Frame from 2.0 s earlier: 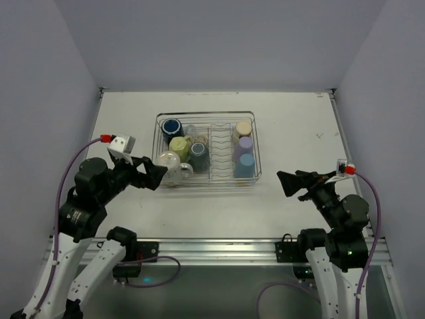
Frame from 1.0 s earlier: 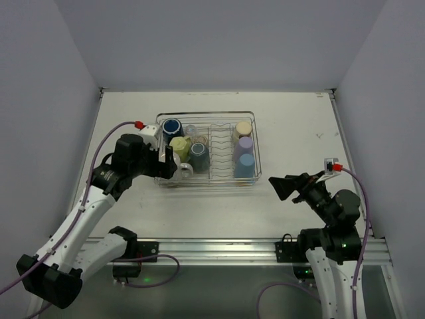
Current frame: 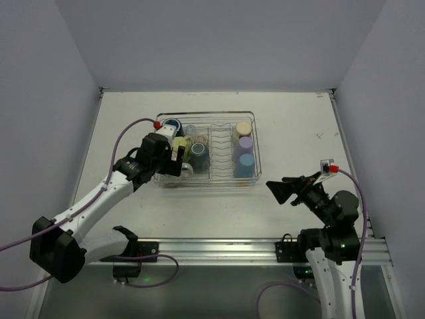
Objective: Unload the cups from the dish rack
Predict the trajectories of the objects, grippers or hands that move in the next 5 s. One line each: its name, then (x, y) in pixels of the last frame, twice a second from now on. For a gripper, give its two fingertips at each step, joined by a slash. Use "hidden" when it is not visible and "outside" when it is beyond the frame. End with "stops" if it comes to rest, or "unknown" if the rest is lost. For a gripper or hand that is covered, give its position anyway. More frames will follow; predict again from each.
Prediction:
white floral mug with orange inside: (173, 167) (174, 166) (173, 167) (173, 166) (177, 160) (186, 152) (200, 148) (207, 150) (221, 159) (264, 121) (284, 132)
robot's left gripper: (158, 161)/(180, 166) (161, 160)/(181, 165) (159, 164)/(179, 169) (156, 161)/(176, 166) (157, 156)/(178, 160) (168, 147)/(186, 147) (181, 144)/(194, 143) (189, 148)/(196, 145) (177, 146)/(189, 152) (159, 150)/(180, 158) (157, 163)/(178, 170)
robot's right gripper: (268, 181)/(282, 178) (268, 182)/(282, 178) (268, 181)/(281, 178) (266, 175)/(275, 172) (235, 177)/(239, 173) (213, 176)/(219, 166) (206, 167)/(212, 157) (204, 162)/(204, 160) (221, 167)/(220, 165) (268, 114)/(271, 114) (276, 126)/(278, 126)

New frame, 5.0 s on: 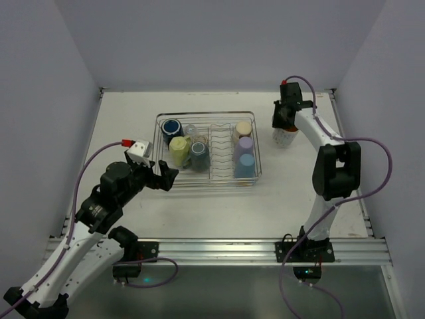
grey-teal mug: (199, 157) (199, 157) (199, 157) (199, 157) (199, 157) (199, 156) (202, 149) (212, 150) (222, 158) (238, 160) (288, 148)
robot's left gripper: (157, 163)/(178, 170) (160, 164)/(181, 171) (172, 155)/(193, 160) (192, 145)/(212, 152) (191, 146)/(212, 152) (194, 148)/(208, 152) (189, 138)/(206, 143) (201, 146)/(212, 149) (210, 150)/(216, 153) (197, 143)/(211, 149) (168, 151)/(191, 157)
robot's right gripper: (276, 126)/(278, 126) (270, 126)/(278, 127) (270, 116)/(291, 120) (262, 147)/(278, 148) (260, 152)/(276, 151) (260, 152)/(276, 152) (247, 155)/(258, 152) (234, 165)/(239, 160) (221, 167)/(222, 164) (229, 161)/(230, 161) (280, 143)/(282, 144)

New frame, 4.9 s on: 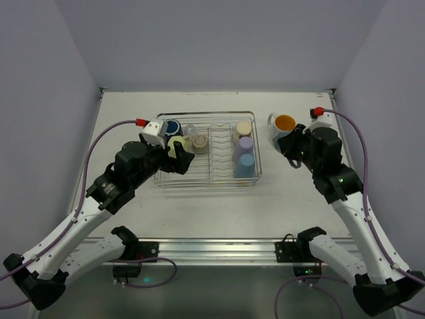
grey-teal mug: (289, 147) (285, 155) (282, 155) stops
light green mug: (179, 151) (179, 151) (179, 151) (179, 151) (179, 151) (180, 153) (185, 147) (200, 150) (207, 152) (228, 153) hidden
robot's left gripper: (172, 148)/(194, 154) (163, 155)/(186, 162) (166, 151)/(189, 157) (164, 147)/(187, 153) (166, 145)/(188, 148) (173, 144)/(188, 146) (168, 139)/(185, 141) (187, 146)/(197, 149) (196, 149)/(201, 153) (184, 144)/(199, 152) (168, 159)/(188, 168)
robot's right gripper: (278, 140)/(280, 140) (276, 152)/(277, 152) (271, 153)/(276, 154) (267, 140)/(287, 142) (254, 152)/(274, 151) (249, 154)/(268, 151) (230, 162)/(242, 159) (213, 161)/(221, 157) (207, 159)/(209, 158) (220, 159)/(221, 159) (305, 125)/(307, 126)

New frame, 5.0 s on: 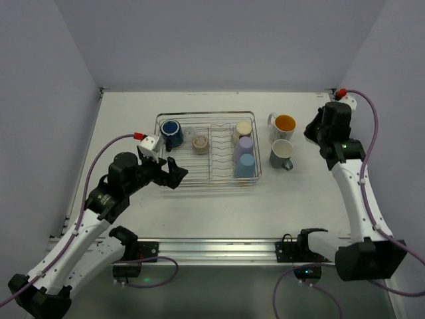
dark blue mug: (172, 134) (172, 134) (172, 134) (172, 134) (172, 134) (172, 134) (172, 134) (172, 134) (172, 128) (184, 137) (200, 150)
small clear glass: (190, 134) (190, 134) (190, 134) (190, 134) (190, 134) (190, 134) (190, 134) (190, 134) (184, 141) hidden hidden
robot's left gripper: (168, 161)/(187, 170) (166, 161)/(186, 171) (165, 162)/(186, 170) (161, 146)/(184, 150) (163, 129)/(186, 129) (160, 129)/(181, 129) (162, 129)/(183, 129) (162, 128)/(182, 129) (156, 116)/(177, 115) (170, 130)/(187, 129) (187, 145)/(195, 144)
robot's right gripper: (309, 126)/(310, 127) (301, 136)/(302, 137) (298, 133)/(305, 136) (306, 119)/(318, 126) (275, 146)/(287, 149) (269, 154)/(280, 155) (266, 156)/(277, 157) (263, 157)/(275, 158) (249, 158)/(260, 157) (218, 161)/(226, 159) (201, 151)/(207, 148)

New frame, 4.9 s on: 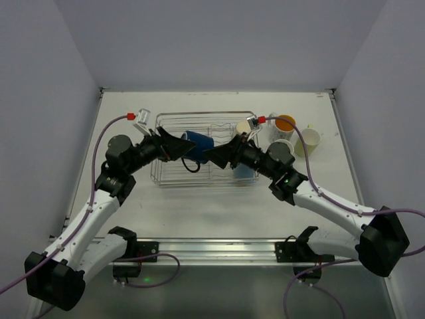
dark blue mug: (198, 149) (219, 157) (257, 169) (301, 182) (305, 181) (305, 178) stops
robot's left gripper: (185, 143)/(194, 143) (192, 146)/(195, 146) (172, 147)/(189, 153) (161, 156)/(181, 162) (161, 157)/(180, 163) (164, 161)/(181, 164) (171, 147)/(188, 147) (173, 147)/(189, 146) (176, 145)/(189, 145) (174, 142)/(185, 142) (180, 151)/(189, 155)
robot's right gripper: (203, 153)/(209, 150) (199, 151)/(199, 151) (257, 169)/(258, 169) (291, 177)/(292, 178) (297, 176)/(298, 176) (293, 162)/(305, 170) (287, 157)/(300, 163) (274, 164)/(285, 166) (261, 167)/(272, 167) (242, 170)/(252, 168) (208, 159)/(220, 157)

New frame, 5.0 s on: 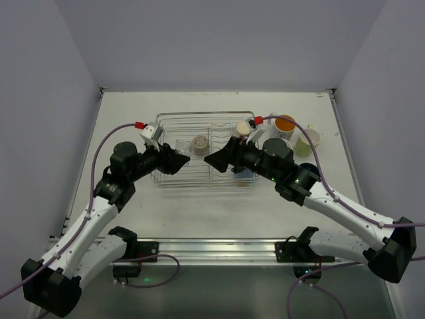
small clear glass: (183, 149) (187, 163) (189, 171) hidden (208, 179) hidden hidden hidden hidden (238, 211) (238, 211)
robot's left gripper: (180, 153)/(189, 157) (186, 165)/(192, 175) (188, 170)/(194, 181) (191, 174)/(196, 185) (186, 166)/(197, 186) (179, 158)/(196, 170) (177, 154)/(197, 157) (182, 148)/(201, 149) (187, 144)/(207, 145) (191, 142)/(209, 144) (191, 142)/(206, 143)
robot's right gripper: (205, 158)/(218, 157) (190, 162)/(202, 160) (188, 170)/(205, 166) (184, 175)/(197, 171) (197, 171)/(209, 168) (219, 201)/(233, 196) (224, 203)/(239, 201) (225, 207)/(241, 204) (225, 205)/(246, 202) (227, 200)/(247, 197) (225, 200)/(246, 196)

